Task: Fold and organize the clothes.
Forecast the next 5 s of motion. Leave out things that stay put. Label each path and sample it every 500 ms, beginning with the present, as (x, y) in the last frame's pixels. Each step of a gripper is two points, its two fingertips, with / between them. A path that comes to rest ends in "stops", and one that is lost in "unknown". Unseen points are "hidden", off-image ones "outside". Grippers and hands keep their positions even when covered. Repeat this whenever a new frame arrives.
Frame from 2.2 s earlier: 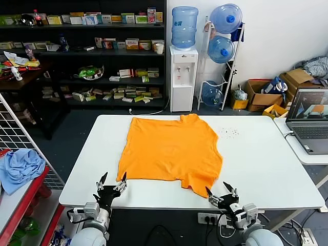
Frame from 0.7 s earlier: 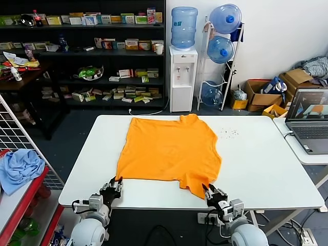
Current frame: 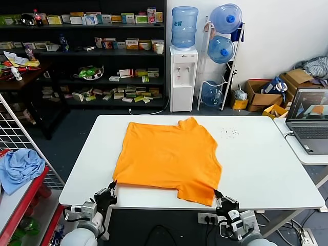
orange T-shirt: (170, 159) (173, 161) (171, 153) (170, 151) (171, 151) (171, 151) (171, 151) (171, 151) (172, 153) (174, 157) (175, 162)
robot's left gripper: (114, 180)/(116, 180) (118, 179)/(119, 179) (116, 167)/(117, 167) (119, 162)/(120, 162) (118, 159)/(124, 161) (110, 165)/(127, 168) (108, 170)/(126, 171) (114, 171)/(123, 172) (118, 173)/(119, 173) (117, 180)/(118, 180) (119, 193)/(124, 194)
robot's right gripper: (217, 192)/(216, 192) (219, 185)/(218, 186) (217, 165)/(216, 166) (214, 155)/(212, 156) (220, 156)/(210, 159) (228, 167)/(211, 172) (223, 172)/(211, 176) (220, 174)/(218, 175) (225, 175)/(224, 175) (235, 184)/(233, 184) (239, 195)/(233, 197)

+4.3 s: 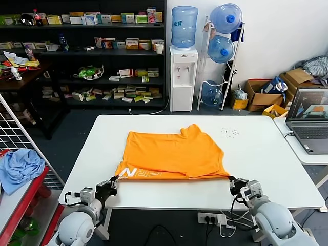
orange T-shirt: (173, 155) (175, 160) (176, 166) (177, 170) stops
robot's left gripper: (117, 175)/(118, 175) (120, 192)/(122, 192) (115, 189)/(126, 192) (110, 170)/(129, 174) (116, 147)/(132, 149) (120, 138)/(135, 139) (127, 139)/(142, 140) (131, 143)/(138, 144) (130, 144)/(131, 145) (128, 146)/(129, 146) (128, 149)/(129, 149)
robot's right gripper: (231, 178)/(230, 179) (236, 194)/(234, 194) (244, 191)/(231, 195) (243, 162)/(224, 166) (231, 140)/(215, 142) (224, 139)/(209, 140) (215, 141)/(205, 142) (211, 142)/(210, 142) (212, 138)/(211, 138) (219, 143)/(218, 143) (216, 135)/(207, 136)

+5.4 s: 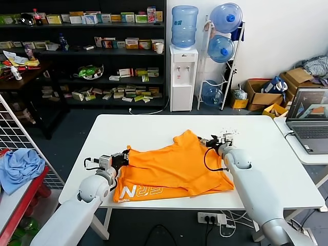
orange T-shirt: (175, 170) (175, 170) (174, 171) (173, 175) (174, 180) (175, 181) (175, 181) (173, 180) (156, 177) (134, 174) (139, 174)
robot's left gripper: (128, 149)/(129, 149) (129, 150)/(130, 151) (126, 149)/(127, 150) (125, 156)/(126, 157) (127, 170)/(128, 170) (116, 171)/(127, 174) (112, 177)/(128, 178) (121, 180)/(127, 180) (112, 172)/(113, 172) (81, 159)/(82, 159) (111, 163)/(112, 163)
robot's right gripper: (212, 137)/(198, 139) (203, 141)/(198, 142) (205, 141)/(204, 141) (220, 152)/(218, 152) (224, 175)/(222, 176) (231, 177)/(219, 182) (233, 178)/(215, 186) (232, 180)/(214, 188) (230, 175)/(211, 182) (229, 168)/(210, 174) (233, 169)/(213, 173)

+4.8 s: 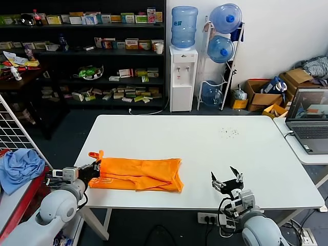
orange T-shirt: (135, 174) (144, 174) (152, 174) (152, 174) (152, 175) (153, 175) (153, 175) (154, 175) (143, 174) (116, 170) (84, 163)
robot's left gripper: (95, 160)/(97, 160) (134, 163)/(135, 163) (163, 162)/(165, 162) (167, 162)/(179, 160) (134, 168)/(152, 168) (119, 171)/(135, 171) (122, 172)/(136, 170) (127, 173)/(137, 172) (130, 171)/(132, 171) (107, 168)/(108, 168) (60, 154)/(61, 155)
robot's right gripper: (232, 168)/(212, 174) (233, 169)/(214, 174) (233, 168)/(214, 172) (231, 168)/(212, 172) (231, 171)/(212, 175) (231, 173)/(213, 179) (232, 173)/(213, 179) (231, 172)/(212, 178) (230, 172)/(211, 177) (226, 170)/(207, 176) (221, 166)/(202, 172)

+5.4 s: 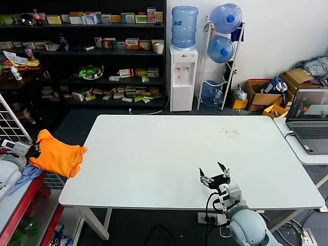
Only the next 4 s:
orange T-shirt: (57, 155) (42, 149) (63, 153) (85, 158) (109, 161) (138, 159) (149, 160) stops
robot's left gripper: (38, 141)/(40, 142) (33, 134)/(35, 135) (55, 143)/(57, 144) (90, 151)/(92, 151) (128, 154)/(130, 154) (159, 153)/(160, 153) (172, 150)/(180, 149) (135, 152)/(154, 155) (105, 155)/(124, 160)
robot's right gripper: (219, 164)/(201, 169) (218, 163)/(200, 169) (219, 165)/(201, 171) (225, 167)/(206, 172) (229, 168)/(210, 174) (237, 166)/(217, 171) (240, 165)/(221, 170) (238, 161)/(218, 165) (241, 161)/(221, 165)

